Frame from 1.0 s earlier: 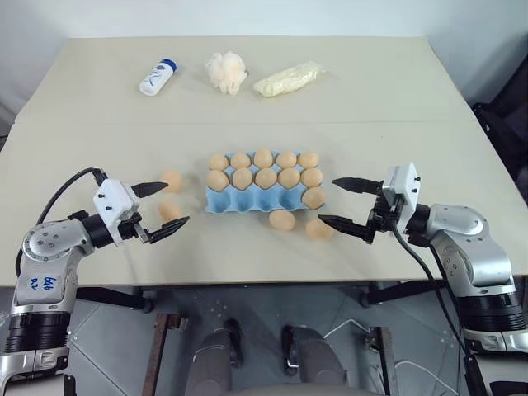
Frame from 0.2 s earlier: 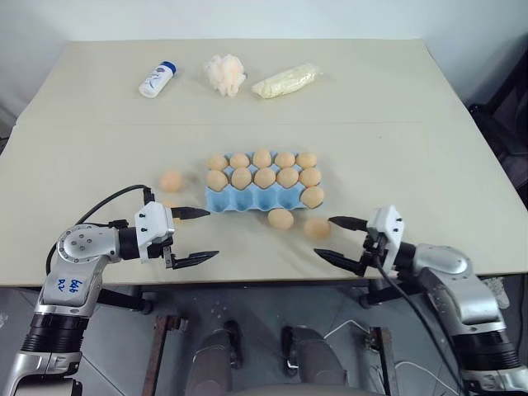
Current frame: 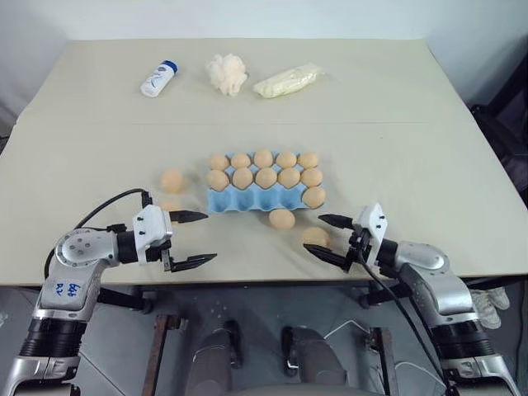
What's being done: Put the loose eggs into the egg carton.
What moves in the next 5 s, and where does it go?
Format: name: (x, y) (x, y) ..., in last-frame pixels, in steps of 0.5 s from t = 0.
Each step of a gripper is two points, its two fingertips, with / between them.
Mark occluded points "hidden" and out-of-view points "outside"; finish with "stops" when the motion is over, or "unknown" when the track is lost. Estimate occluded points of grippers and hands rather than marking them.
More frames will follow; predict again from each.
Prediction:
brown egg: (316, 238) (316, 222) (294, 188) (290, 196) (288, 196) stops
brown egg: (281, 219) (281, 219) (281, 219) (281, 219) (281, 219) (278, 220) (275, 223) (270, 188) (262, 198) stops
left gripper: (209, 216)/(218, 254) (200, 225)/(211, 263) (200, 229)/(212, 265) (199, 221)/(213, 257) (205, 200)/(220, 235) (200, 203)/(216, 238) (199, 204)/(215, 240) (193, 202)/(211, 238) (165, 206)/(188, 237) (111, 219)/(142, 241) (160, 202)/(189, 223)
right gripper: (318, 217)/(303, 244) (300, 209)/(292, 229) (281, 175)/(271, 195) (318, 176)/(302, 210) (338, 223)/(328, 257) (285, 214)/(272, 242) (265, 209)/(254, 230) (261, 175)/(250, 194) (278, 175)/(264, 209) (308, 196)/(303, 234) (299, 198)/(295, 238)

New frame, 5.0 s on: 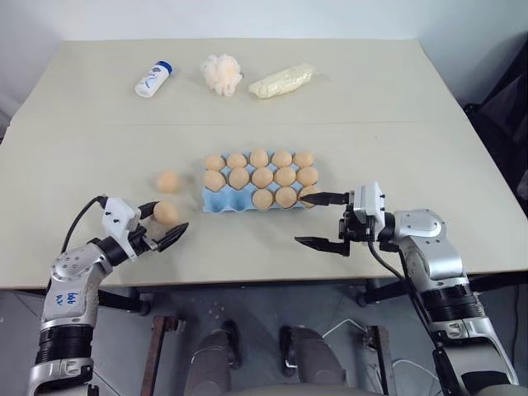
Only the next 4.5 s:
brown egg: (166, 213) (177, 203) (239, 190) (241, 194) stops
brown egg: (167, 182) (172, 180) (172, 180) (172, 180) (172, 180) (170, 180) (173, 177) (205, 183) (217, 197) (219, 197)
left gripper: (160, 202)/(189, 223) (170, 196)/(196, 210) (232, 181)/(252, 200) (171, 194)/(196, 216) (131, 205)/(162, 223) (161, 157)/(191, 172) (173, 164)/(190, 173) (204, 163)/(221, 183) (182, 185)/(201, 212) (144, 210)/(163, 238)
right gripper: (299, 198)/(295, 238) (300, 205)/(293, 244) (301, 200)/(292, 238) (301, 198)/(291, 237) (299, 194)/(290, 232) (296, 193)/(287, 232) (297, 195)/(287, 233) (297, 194)/(286, 232) (304, 196)/(294, 233) (317, 200)/(307, 238)

